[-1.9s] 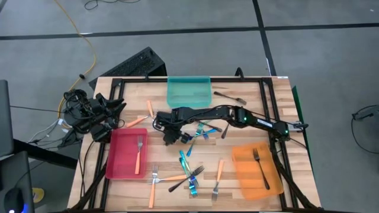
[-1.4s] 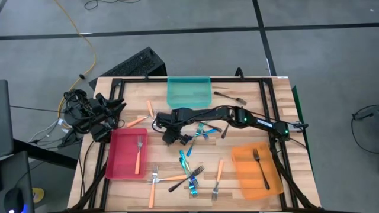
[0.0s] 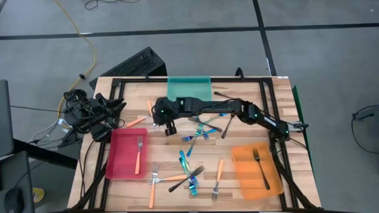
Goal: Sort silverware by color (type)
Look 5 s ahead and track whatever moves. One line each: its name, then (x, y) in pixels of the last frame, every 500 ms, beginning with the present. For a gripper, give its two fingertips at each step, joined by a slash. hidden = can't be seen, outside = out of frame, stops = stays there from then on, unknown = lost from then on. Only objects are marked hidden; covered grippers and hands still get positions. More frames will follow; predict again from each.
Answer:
black metal fork: hidden hidden hidden hidden (225, 122) (244, 137) (249, 153) (255, 169) stops
robot's right gripper: (158, 118)/(158, 118) (166, 108)/(166, 108) (165, 117)/(165, 117) (188, 105)/(188, 105) (214, 109)/(215, 109) (240, 124)/(241, 124) (255, 149)/(255, 149) (251, 155)/(251, 155) stops

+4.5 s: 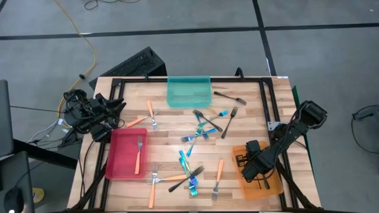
iridescent blue fork: (198, 135) (198, 135) (198, 135) (198, 135) (198, 135) (198, 135) (198, 135) (198, 135) (197, 135) (195, 134) (191, 132)
robot's right gripper: (251, 155)/(252, 155) (249, 156)/(253, 155) (248, 158)/(252, 156) (247, 158)/(253, 156) (242, 151)/(246, 148) (210, 132)/(211, 125) (195, 135)/(195, 128) (195, 141)/(194, 135) (196, 137)/(195, 133) (195, 135)/(195, 135) (188, 133)/(188, 133)

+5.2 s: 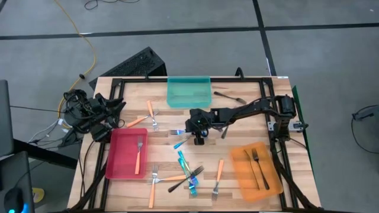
iridescent blue fork: (188, 131) (181, 115) (183, 98) (187, 91) (188, 91) (190, 89) (191, 90) (191, 90) (192, 88) stops
robot's right gripper: (185, 131)/(185, 131) (179, 116)/(179, 116) (181, 98)/(181, 97) (184, 91)/(184, 90) (184, 92)/(184, 92) (187, 91)/(187, 91) (187, 94)/(188, 94) (189, 92)/(189, 91) (189, 89)/(189, 88) (188, 85)/(188, 85) (186, 85)/(186, 85)

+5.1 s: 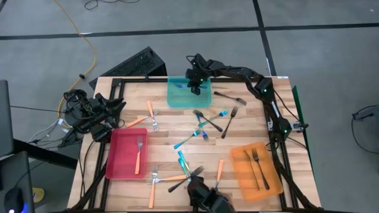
robot's right gripper: (187, 87)/(187, 87) (189, 89)/(189, 89) (188, 89)/(188, 88) (188, 89)/(188, 88) (188, 89)/(188, 88) (188, 89)/(188, 88) (187, 84)/(188, 83) (197, 75)/(197, 73) (205, 102)/(205, 101) (212, 144)/(211, 142) (220, 175)/(219, 173)

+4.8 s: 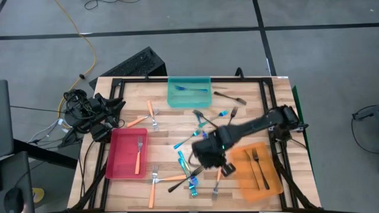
fork with peach handle: (218, 179) (218, 179) (218, 179) (218, 179) (215, 176) (211, 172) (206, 167) (195, 160) (185, 154) (169, 142) (146, 149)
iridescent blue fork: (188, 169) (188, 169) (188, 169) (188, 169) (188, 169) (189, 167) (189, 163) (189, 160) stops
robot's right gripper: (216, 166)/(214, 165) (218, 175)/(216, 173) (220, 177)/(214, 172) (224, 170)/(219, 165) (221, 166)/(218, 163) (220, 165)/(218, 163) (220, 163)/(218, 161) (216, 159)/(214, 157) (192, 149)/(191, 147) (171, 139)/(170, 135) (148, 145)/(146, 142)

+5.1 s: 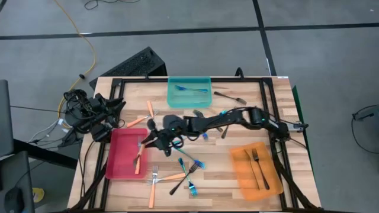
fork with peach handle: (141, 150) (137, 148) (134, 146) (136, 153) (137, 155) (138, 156) (138, 156) (132, 156) stops
robot's right gripper: (144, 147)/(142, 143) (134, 147)/(132, 144) (137, 143)/(135, 141) (140, 145)/(137, 143) (140, 144)/(138, 143) (142, 145)/(139, 144) (143, 143)/(139, 141) (142, 143)/(138, 141) (138, 134)/(135, 129) (161, 127)/(158, 121) (187, 135)/(184, 130)

